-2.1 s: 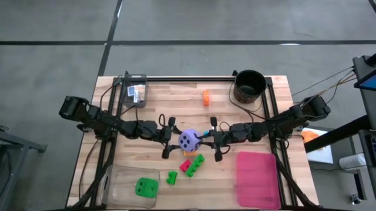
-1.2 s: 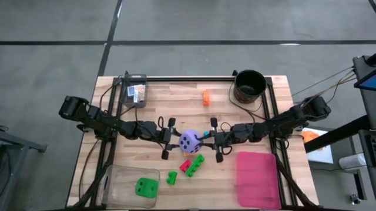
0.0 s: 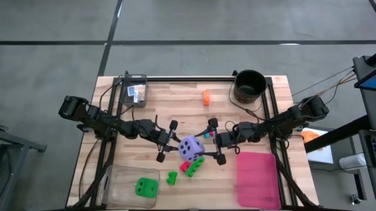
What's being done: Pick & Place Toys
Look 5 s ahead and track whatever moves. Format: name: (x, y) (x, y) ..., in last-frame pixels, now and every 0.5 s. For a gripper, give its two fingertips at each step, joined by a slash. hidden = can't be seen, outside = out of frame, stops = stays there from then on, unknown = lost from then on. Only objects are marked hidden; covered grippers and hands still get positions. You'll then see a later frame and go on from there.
purple die: (192, 149) (182, 161) (165, 169) (134, 176) (128, 183) (125, 183) (122, 178) stops
robot's left gripper: (186, 149)/(185, 153) (184, 154)/(182, 156) (164, 164)/(163, 165) (131, 169)/(130, 169) (130, 175)/(127, 177) (136, 172)/(129, 176) (154, 146)/(152, 153) (163, 137)/(161, 143) (167, 135)/(165, 141) stops
robot's right gripper: (198, 151)/(195, 135) (205, 155)/(201, 138) (215, 159)/(208, 143) (216, 154)/(210, 139) (215, 153)/(209, 138) (215, 153)/(209, 138) (212, 150)/(208, 135) (212, 146)/(209, 131) (206, 140)/(208, 127) (212, 139)/(215, 127) (212, 138)/(214, 126)

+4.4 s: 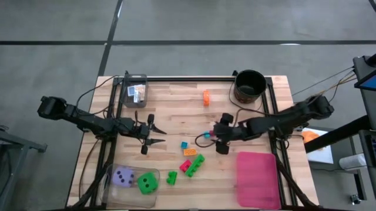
small red block: (212, 133) hidden hidden hidden hidden (211, 153) (230, 165) (243, 169) hidden hidden hidden
robot's right gripper: (211, 139)/(214, 127) (213, 138)/(215, 126) (211, 139)/(213, 128) (212, 135)/(213, 132) (211, 137)/(211, 135) (209, 158)/(208, 155) (231, 169)/(230, 166) (245, 170)/(245, 168) (247, 172)/(249, 165) (239, 165)/(243, 156) (228, 146)/(232, 136)

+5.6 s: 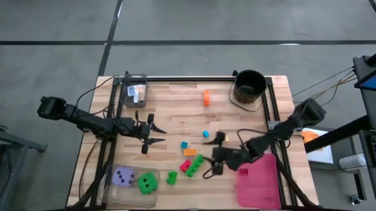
small blue block: (206, 134) (206, 134) hidden hidden hidden hidden hidden (199, 152) (216, 157) (233, 162) (244, 165)
robot's right gripper: (201, 157)/(202, 145) (189, 155)/(189, 145) (200, 144)/(202, 134) (203, 138)/(208, 129) (204, 138)/(208, 130) (205, 135)/(206, 133) (200, 142)/(200, 139) (189, 163)/(188, 160) (205, 170)/(204, 167) (230, 174)/(229, 171) (248, 169)/(249, 166)

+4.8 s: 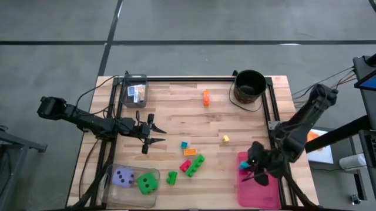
small blue block: (244, 165) hidden hidden (252, 168) hidden (252, 168) stops
long green brick: (194, 165) (194, 165) (194, 165) (194, 165) (194, 165) (194, 165) (194, 165) (194, 165) (194, 165) hidden (193, 176)
red brick: (185, 166) (185, 166) (185, 166) (185, 166) (185, 166) (185, 166) (185, 166) (183, 165) (181, 162) (179, 159) (179, 159)
robot's right gripper: (244, 170)/(244, 167) (251, 173)/(251, 171) (252, 173)/(256, 163) (231, 156)/(236, 145) (220, 163)/(224, 152) (202, 175)/(201, 163) (202, 166)/(200, 155) (199, 169)/(195, 159) (199, 164)/(198, 160) (193, 176)/(191, 172) (192, 177)/(190, 172)

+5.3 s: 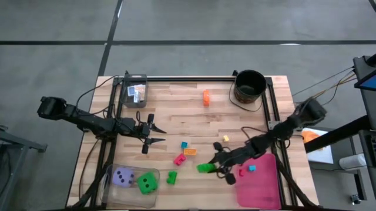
long green brick: (207, 168) (229, 159) (245, 165) (253, 164) (254, 161) hidden (254, 161) stops
robot's right gripper: (207, 171)/(206, 166) (231, 165)/(231, 161) (253, 168)/(254, 164) (258, 172)/(260, 167) (245, 167)/(250, 155) (230, 150)/(237, 139) (226, 142)/(233, 133) (224, 141)/(230, 132) (222, 143)/(228, 134) (224, 142)/(227, 137) (219, 141)/(220, 138)

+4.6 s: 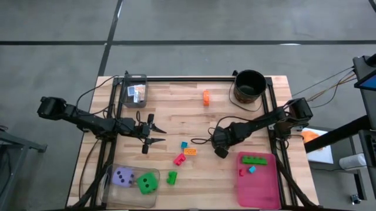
small yellow block: hidden hidden (205, 156) (220, 159) (228, 160) hidden (247, 169) stops
robot's right gripper: (224, 141)/(226, 139) (215, 141)/(216, 139) (203, 159)/(203, 155) (219, 165)/(218, 162) (236, 162)/(236, 159) (247, 172)/(248, 169) (246, 175)/(250, 166) (231, 159)/(236, 148) (214, 145)/(220, 136) (195, 154)/(196, 143) (190, 158)/(190, 148)

